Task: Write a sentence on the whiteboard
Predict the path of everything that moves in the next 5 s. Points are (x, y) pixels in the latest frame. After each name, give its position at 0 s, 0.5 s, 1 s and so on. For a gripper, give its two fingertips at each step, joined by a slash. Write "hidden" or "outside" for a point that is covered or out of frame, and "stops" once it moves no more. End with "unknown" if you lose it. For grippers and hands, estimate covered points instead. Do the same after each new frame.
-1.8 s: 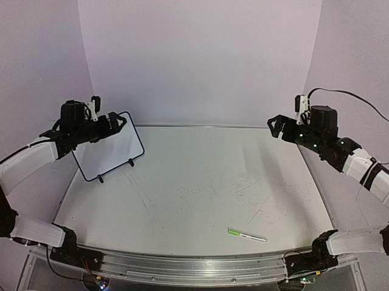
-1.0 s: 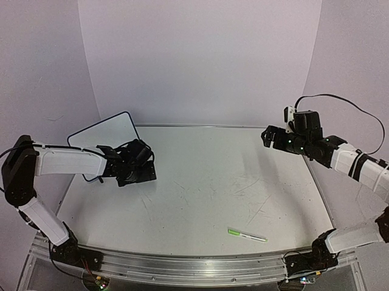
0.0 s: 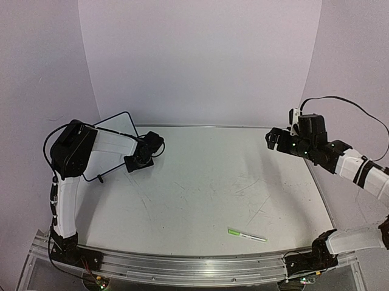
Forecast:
blue-framed whiteboard: (107, 146) (107, 146) (114, 143) (131, 144) (155, 151) (174, 153) (188, 153) stops
left gripper: (136, 159)/(128, 161) (133, 160)/(129, 161) (135, 163)/(132, 163) (149, 169)/(146, 169) (175, 177)/(171, 178) (194, 180)/(190, 180) (208, 181)/(203, 181) (202, 180)/(193, 180) (179, 179)/(168, 178) (176, 181)/(169, 180) (173, 183)/(170, 182)
right gripper: (266, 138)/(267, 135) (272, 132)/(274, 129) (272, 132)/(274, 129) (270, 135)/(272, 132) (267, 139)/(269, 136) (264, 145)/(265, 142) (261, 149)/(263, 146) (258, 151)/(260, 148) (252, 156)/(254, 153) (248, 158)/(251, 155) (245, 160)/(247, 157)

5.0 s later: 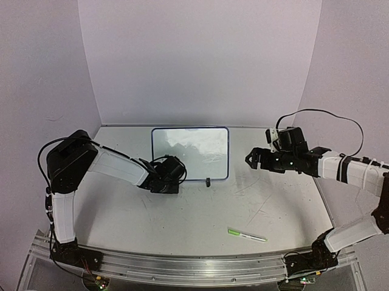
white marker pen: (249, 236) (249, 236) (249, 236) (249, 236) (248, 236) (248, 236) (246, 234) (239, 227) stops
green marker cap: (233, 232) (233, 232) (233, 232) (233, 232) (233, 232) (233, 233) (233, 227) (226, 228) stops
left gripper: (173, 183)/(170, 182) (175, 188)/(170, 186) (176, 193)/(171, 191) (176, 182)/(173, 179) (175, 176)/(173, 174) (174, 178)/(173, 176) (169, 176)/(167, 174) (162, 173)/(160, 171) (167, 182)/(165, 179) (173, 185)/(171, 182) (170, 179)/(169, 176)
right gripper: (245, 160)/(247, 157) (238, 174)/(240, 170) (232, 187)/(233, 184) (235, 222)/(235, 215) (241, 241)/(238, 233) (245, 243)/(239, 233) (242, 238)/(237, 229) (234, 228)/(228, 219) (230, 226)/(225, 218) (256, 221)/(233, 210) (248, 233)/(236, 222)

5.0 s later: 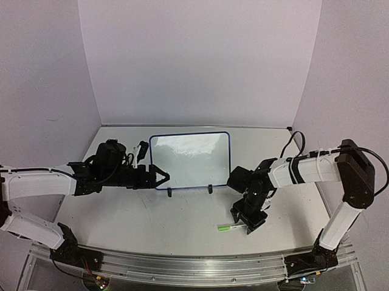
white marker pen: (238, 226) (238, 227) (241, 213) (225, 184) (205, 153) (202, 151) (196, 149) (190, 152) (189, 157) stops
green marker cap: (224, 228) (225, 230) (229, 220) (217, 197) (199, 171) (197, 168) (190, 167) (182, 168) (178, 169) stops
left gripper: (170, 178)/(168, 175) (168, 175)/(167, 172) (170, 177)/(169, 174) (188, 178)/(186, 175) (210, 178)/(207, 174) (205, 172)/(203, 169) (197, 170)/(196, 167) (188, 172)/(187, 169) (183, 174)/(182, 170) stops
right gripper: (248, 234)/(236, 222) (245, 230)/(242, 225) (245, 214)/(242, 210) (227, 183)/(226, 180) (203, 150)/(205, 147) (201, 148)/(203, 145) (196, 154)/(198, 151) (194, 161)/(199, 152) (189, 165)/(196, 155) (183, 164)/(186, 158) (179, 163)/(182, 158)

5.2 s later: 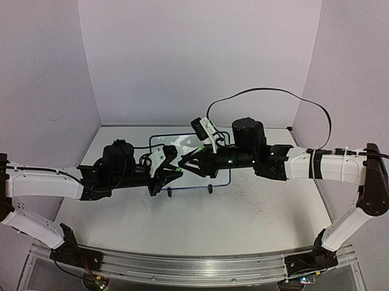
white marker pen: (190, 158) (190, 158) (189, 158) (188, 159) (187, 160) (187, 162) (187, 162) (190, 160) (239, 127) (243, 133) (236, 140)
green marker cap: (178, 170) (177, 169) (177, 169) (176, 170) (176, 171) (176, 173) (176, 173) (178, 172) (169, 172) hidden hidden
left gripper: (183, 175)/(182, 172) (182, 174)/(181, 171) (182, 174)/(181, 171) (181, 175)/(180, 172) (181, 176)/(179, 173) (181, 178)/(179, 175) (181, 178)/(179, 175) (183, 176)/(181, 173) (174, 176)/(172, 174) (129, 165)/(127, 162) (118, 173)/(116, 172)
right gripper: (178, 164)/(182, 158) (182, 169)/(185, 165) (177, 165)/(181, 160) (175, 164)/(177, 159) (174, 165)/(176, 161) (174, 167)/(176, 163) (174, 167)/(176, 164) (177, 164)/(179, 161) (227, 128)/(229, 124) (232, 133)/(234, 129) (225, 141)/(228, 137)

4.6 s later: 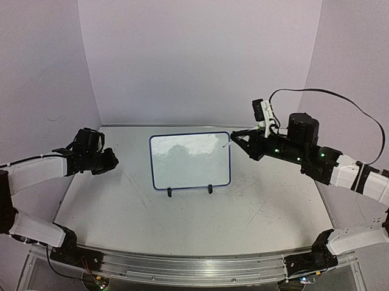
white marker pen: (241, 136) (235, 141) (230, 145) (230, 146) (231, 146) (231, 146) (231, 145) (231, 144) (232, 144) (231, 144) (218, 140)
left gripper: (119, 162)/(117, 159) (118, 176)/(115, 175) (118, 188)/(114, 188) (119, 188)/(113, 188) (129, 188)/(123, 187) (144, 187)/(141, 184) (163, 191)/(160, 187) (180, 195)/(178, 191) (191, 195)/(188, 191) (194, 191)/(192, 187) (167, 170)/(166, 167)
right gripper: (230, 136)/(233, 133) (224, 142)/(226, 138) (219, 146)/(221, 142) (219, 147)/(221, 143) (219, 148)/(221, 144) (219, 147)/(222, 143) (220, 147)/(222, 143) (220, 146)/(223, 142) (221, 145)/(223, 141) (220, 146)/(223, 142) (209, 142)/(211, 138)

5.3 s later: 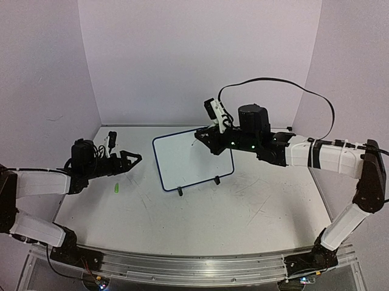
white marker pen: (204, 133) (201, 127) (181, 135) (176, 139) (173, 140) (171, 137) (171, 135) (170, 136) (168, 136) (166, 140) (165, 142)
left gripper: (142, 159)/(140, 155) (149, 159)/(148, 155) (160, 162)/(159, 159) stops
right gripper: (194, 135)/(197, 131) (192, 128)/(194, 124) (171, 136)/(173, 133) (165, 141)/(168, 137) (162, 141)/(165, 137) (160, 136)/(163, 133) (160, 135)/(163, 132) (160, 135)/(163, 132) (159, 136)/(161, 132) (156, 139)/(159, 136) (155, 141)/(157, 137)

